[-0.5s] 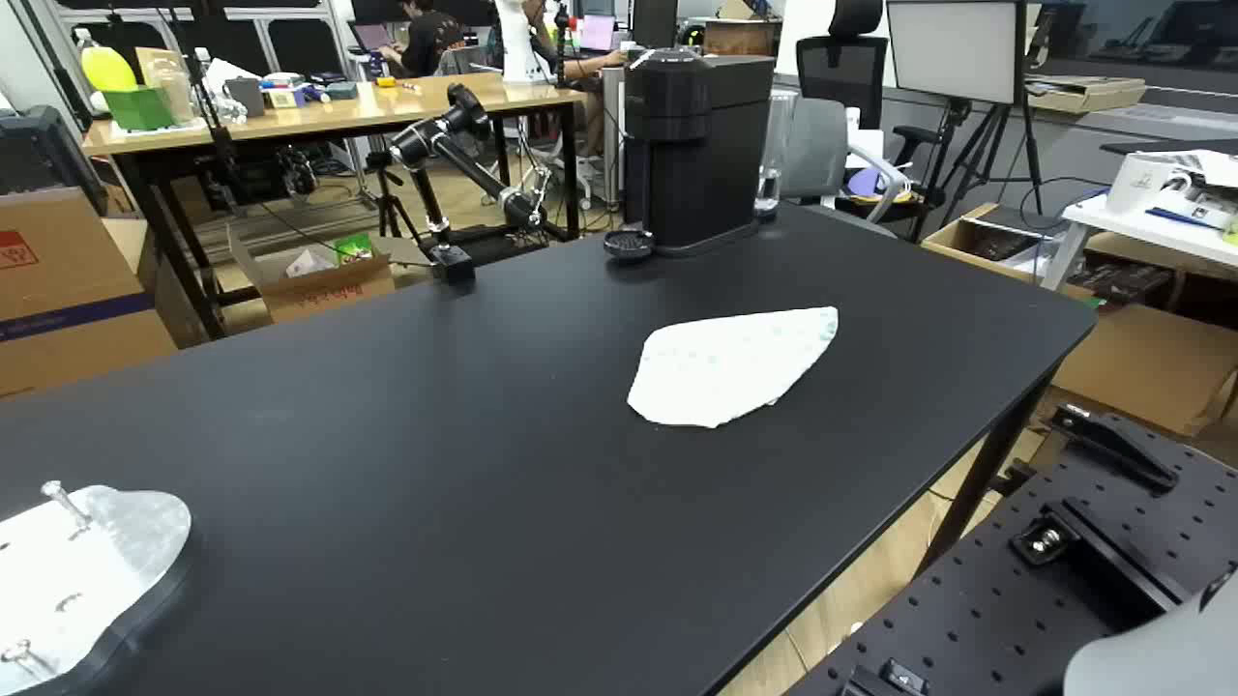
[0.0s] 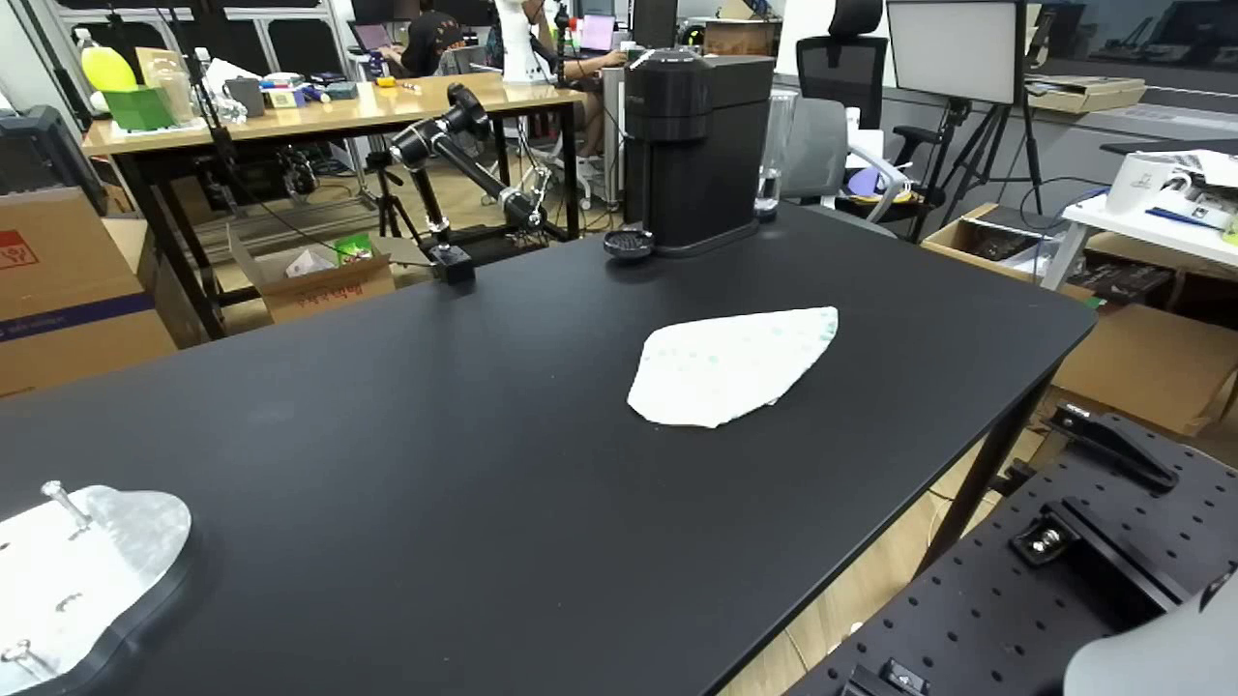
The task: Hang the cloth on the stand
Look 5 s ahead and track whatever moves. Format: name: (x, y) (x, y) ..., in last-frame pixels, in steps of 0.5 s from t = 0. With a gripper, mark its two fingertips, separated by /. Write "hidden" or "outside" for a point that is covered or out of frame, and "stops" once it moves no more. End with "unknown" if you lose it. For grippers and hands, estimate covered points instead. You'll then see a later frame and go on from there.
white cloth with green print: (731, 363) (731, 363) (731, 363) (731, 363) (731, 363) (731, 363) (731, 363) (731, 363) (726, 362) (716, 308) (677, 197)
black two-finger gripper: outside outside outside (724, 151)/(788, 124) (737, 212)/(798, 184) (751, 272)/(807, 244) (762, 320)/(810, 293) (768, 330)/(794, 312) (765, 320)/(774, 313) (728, 249)/(737, 244) outside

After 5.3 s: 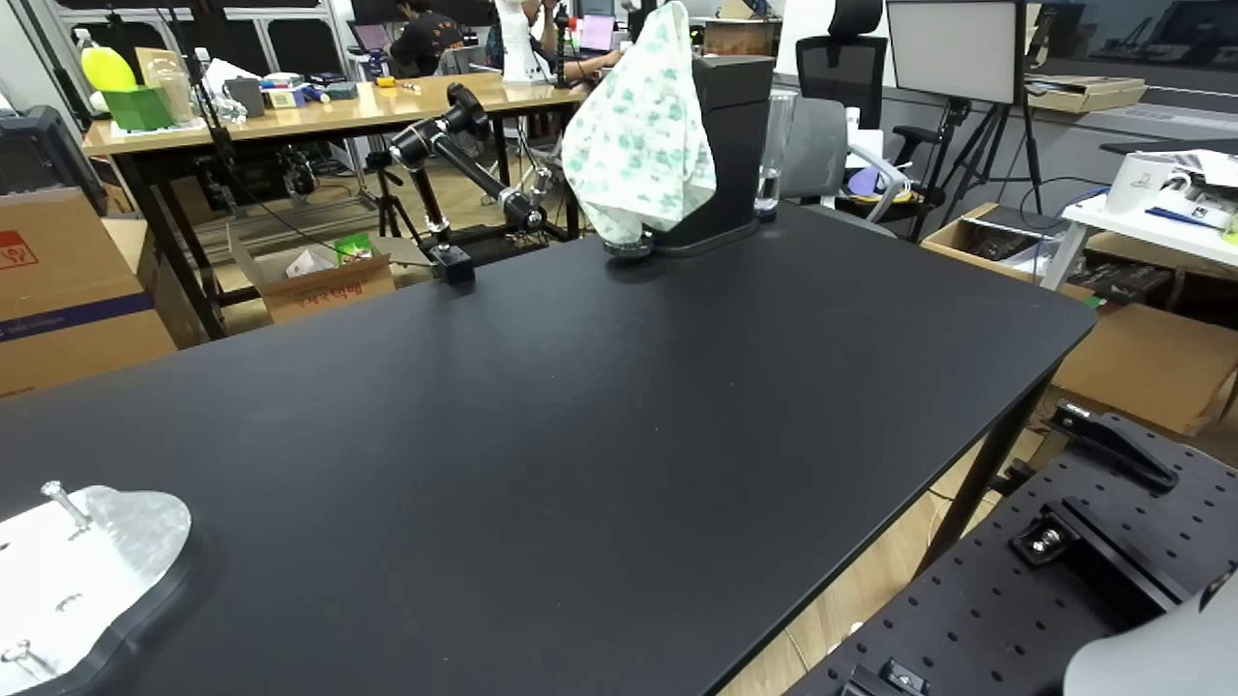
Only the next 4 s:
white cloth with green print: (640, 135) (592, 119) (544, 103) (539, 142) (544, 188) (547, 200) (550, 203) (551, 231) (551, 263)
black two-finger gripper: outside outside outside outside (487, 97)/(497, 94) (470, 121)/(507, 119) (453, 124)/(525, 122) stops

